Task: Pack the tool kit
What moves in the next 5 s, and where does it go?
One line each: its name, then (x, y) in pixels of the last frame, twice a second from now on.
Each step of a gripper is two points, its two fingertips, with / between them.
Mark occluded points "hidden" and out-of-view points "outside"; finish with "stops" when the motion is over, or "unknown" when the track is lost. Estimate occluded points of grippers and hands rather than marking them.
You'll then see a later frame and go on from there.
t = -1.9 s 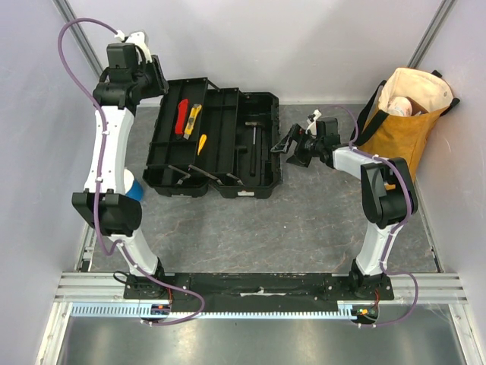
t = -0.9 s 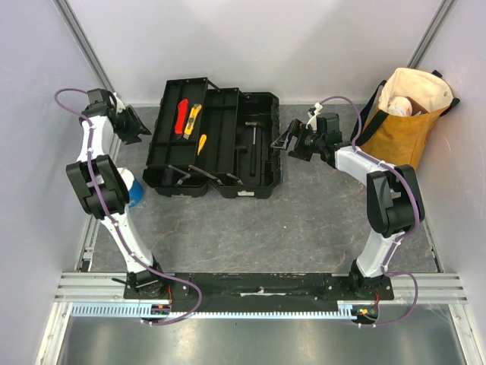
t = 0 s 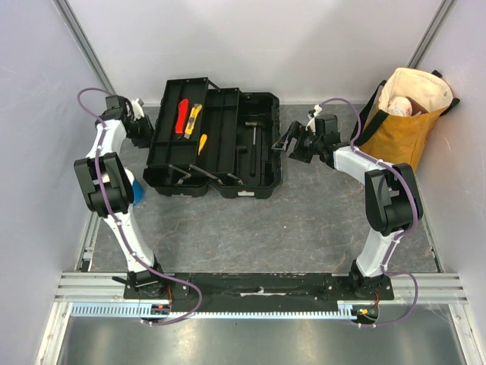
black toolbox with blue latches: (213, 141) (213, 138) (216, 136) (217, 135) (216, 130) (226, 130) (232, 135) (237, 140) stops
robot's left gripper: (157, 145)/(161, 143) (154, 135)/(158, 134) (158, 121)/(163, 121) (164, 108)/(169, 109) (178, 99)/(183, 102) (213, 99)/(217, 102) (253, 107)/(272, 116) (244, 111)/(264, 117) (207, 132)/(224, 129) (210, 131)/(226, 128) (214, 129)/(229, 126)
robot's right gripper: (274, 148)/(289, 155) (289, 140)/(304, 151) (285, 153)/(298, 163) (278, 154)/(291, 163) (270, 156)/(282, 165) (270, 156)/(282, 166) (269, 157)/(281, 167) (282, 160)/(292, 168) (265, 165)/(272, 170) (266, 166)/(271, 169) (271, 172)/(276, 173)

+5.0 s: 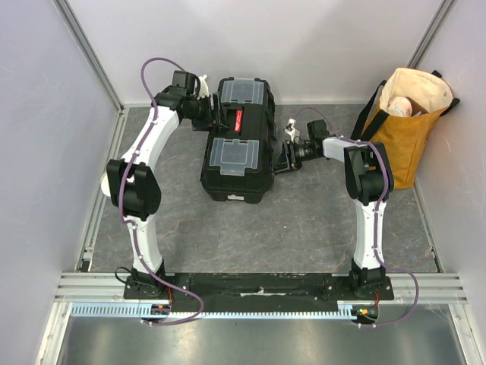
black toolbox with blue latches: (238, 141) (239, 138) (242, 135) (242, 134) (236, 135) (231, 138) (231, 138) (229, 140) stops
robot's left gripper: (214, 129)/(229, 126) (214, 127)/(229, 124) (215, 122)/(230, 119) (217, 122)/(231, 119) (211, 120)/(225, 118) (208, 119)/(222, 117) (202, 108)/(218, 107) (199, 122)/(216, 122) (196, 126)/(214, 126) stops
robot's right gripper: (271, 172)/(276, 173) (271, 170)/(274, 172) (279, 164)/(281, 165) (276, 154)/(278, 156) (260, 161)/(262, 162) (256, 165)/(259, 166) (255, 172)/(257, 173) (257, 182)/(258, 182) (252, 181)/(253, 182) (250, 173)/(253, 175) (247, 168)/(248, 175)

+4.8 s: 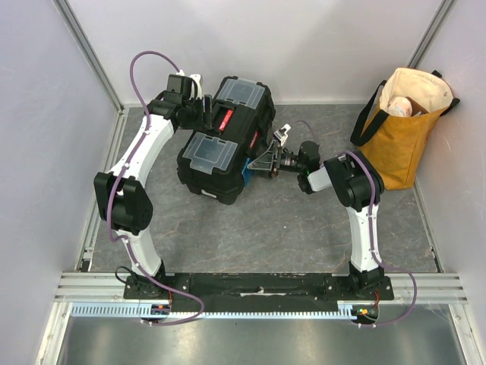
robot's left gripper: (196, 126)/(213, 126) (196, 126)/(213, 125) (197, 126)/(213, 126) (196, 127)/(213, 127) (198, 129)/(215, 128) (199, 130)/(216, 129) (199, 129)/(215, 129) (199, 129)/(215, 129) (198, 129)/(215, 128) (198, 128)/(215, 127) (201, 116)/(218, 116)
robot's right gripper: (247, 168)/(249, 174) (247, 168)/(248, 176) (245, 167)/(246, 176) (242, 171)/(244, 178) (242, 175)/(245, 181) (246, 176)/(249, 183) (249, 176)/(252, 183) (242, 169)/(250, 177) (239, 168)/(248, 175) (237, 169)/(247, 176) (233, 166)/(245, 174)

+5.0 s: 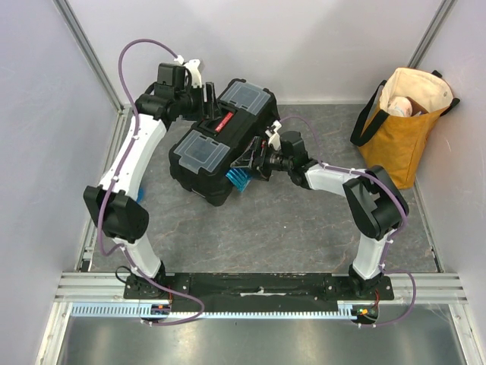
robot's left gripper: (203, 114)/(220, 114) (201, 113)/(219, 114) (166, 113)/(183, 107) (170, 153)/(183, 145) (180, 160)/(191, 153) (187, 158)/(195, 151) (191, 156)/(197, 150) (196, 150)/(201, 146) (197, 148)/(200, 145) (191, 151)/(195, 145) (184, 125)/(193, 115)
robot's right gripper: (233, 165)/(244, 174) (237, 160)/(250, 167) (254, 153)/(265, 156) (266, 176)/(266, 176) (259, 191)/(259, 191) (257, 190)/(257, 190) (254, 192)/(254, 192) (252, 190)/(252, 190) (249, 187)/(249, 187) (258, 183)/(258, 183) (289, 151)/(301, 161)

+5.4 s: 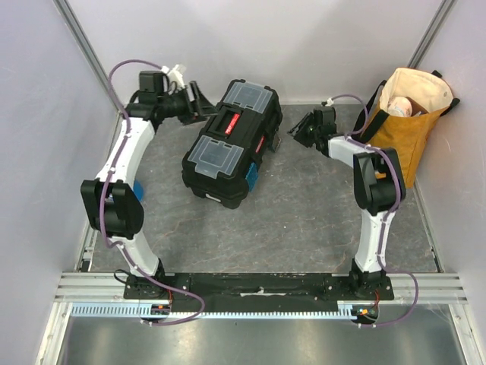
black toolbox with blue latches: (232, 144) (232, 144) (230, 145) (227, 150) (224, 152) (222, 153) (221, 152) (217, 152) stops
robot's left gripper: (207, 117)/(218, 112) (233, 120)/(249, 122) (231, 123)/(247, 125) (224, 124)/(241, 126) (222, 125)/(240, 127) (222, 125)/(239, 127) (220, 124)/(237, 126) (216, 123)/(233, 124) stops
robot's right gripper: (288, 133)/(294, 137) (277, 130)/(282, 132) (278, 136)/(281, 137) (278, 148)/(279, 148) (279, 151)/(280, 151) (277, 139)/(276, 143) (271, 137)/(276, 141) (260, 147)/(269, 156) (258, 144)/(266, 154) (257, 141)/(264, 151) (255, 133)/(259, 142)

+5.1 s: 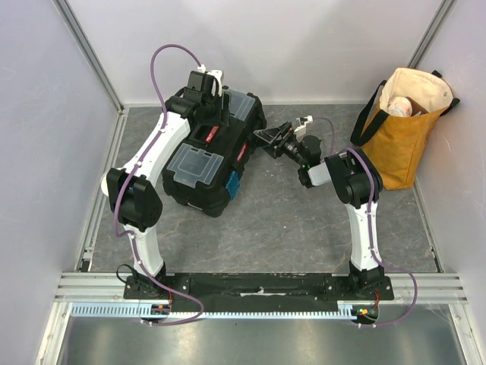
robot's right gripper: (254, 133)/(258, 142) (257, 132)/(263, 141) (260, 136)/(266, 142) (269, 142)/(271, 143) (272, 139)/(274, 140) (268, 125)/(272, 127) (257, 116)/(266, 119) (258, 115)/(264, 118) (257, 119)/(267, 125) (256, 115)/(266, 121) (255, 114)/(259, 117)

